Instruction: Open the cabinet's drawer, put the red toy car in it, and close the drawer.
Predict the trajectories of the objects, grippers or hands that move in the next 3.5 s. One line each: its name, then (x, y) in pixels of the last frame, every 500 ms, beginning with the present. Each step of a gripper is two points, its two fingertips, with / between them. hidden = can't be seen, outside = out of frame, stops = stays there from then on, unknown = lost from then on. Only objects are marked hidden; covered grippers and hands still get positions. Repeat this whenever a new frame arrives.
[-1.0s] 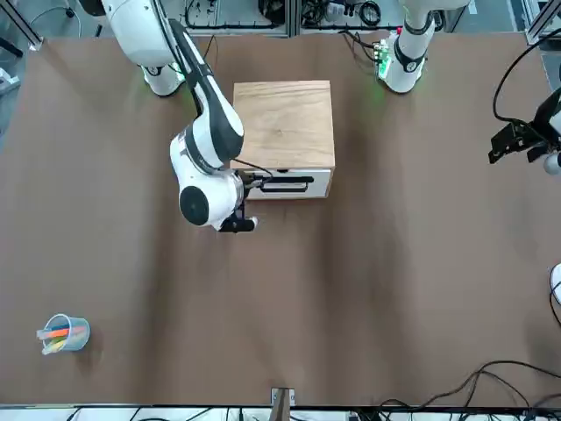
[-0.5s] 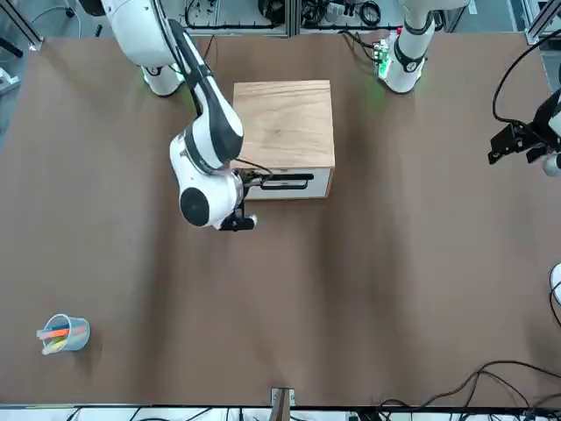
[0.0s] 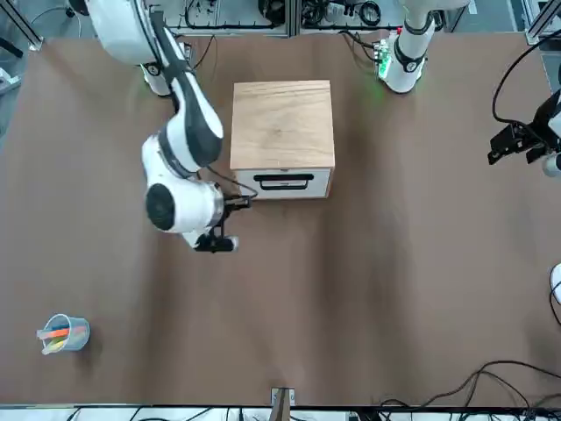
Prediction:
left gripper: (251, 201)/(250, 206) (187, 222)/(185, 228) (123, 243)/(121, 251) (70, 225)/(67, 233) (51, 181)/(47, 190) (49, 160)/(46, 169) (49, 167)/(46, 176) (51, 176)/(48, 185)

